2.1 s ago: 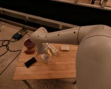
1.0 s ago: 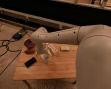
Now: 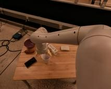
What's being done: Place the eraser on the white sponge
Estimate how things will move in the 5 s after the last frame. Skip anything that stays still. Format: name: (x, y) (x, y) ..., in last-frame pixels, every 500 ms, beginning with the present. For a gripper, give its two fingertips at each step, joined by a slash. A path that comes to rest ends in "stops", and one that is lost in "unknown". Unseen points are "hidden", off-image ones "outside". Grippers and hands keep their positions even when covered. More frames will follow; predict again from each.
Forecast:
robot's right gripper: (37, 59)/(51, 57) (37, 59)/(51, 57) (37, 59)/(51, 57) (37, 59)/(51, 57) (37, 59)/(51, 57) (37, 59)/(51, 57) (37, 59)/(51, 57) (37, 59)/(51, 57) (39, 57)/(52, 56) (39, 57)/(51, 55) (35, 60)/(47, 56)

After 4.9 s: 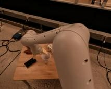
white paper cup: (46, 58) (46, 58) (45, 58) (44, 60) (43, 61) (43, 62) (43, 63) (43, 65) (43, 69) (44, 71) (44, 73)
robot's right gripper: (36, 59)/(48, 55) (32, 64)/(43, 56) (34, 65)/(42, 55) (35, 64)/(40, 54) (34, 63)/(39, 53) (33, 64)/(37, 54) (32, 65)/(36, 55) (32, 66)/(36, 56) (31, 67)/(34, 57) (31, 68)/(33, 58) (31, 67)/(33, 58)

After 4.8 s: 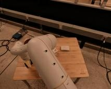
black rectangular eraser: (31, 63) (31, 62) (31, 61) hidden hidden hidden (54, 43) (58, 43) (62, 43) (65, 44) (67, 44)
robot's right gripper: (30, 68)/(33, 57) (31, 66)/(33, 59) (32, 62)/(33, 61) (34, 57)/(34, 57) (40, 51)/(40, 51) (47, 47)/(48, 46) (54, 44)/(54, 44) (58, 43)/(59, 43) (61, 43)/(62, 43) (64, 45)/(65, 44) (66, 46)/(67, 46)

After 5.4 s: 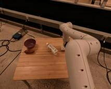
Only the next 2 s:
robot's right gripper: (67, 47)/(67, 47) (66, 48)/(67, 48) (64, 48)/(69, 48) (61, 48)/(71, 47) (61, 47)/(70, 47)

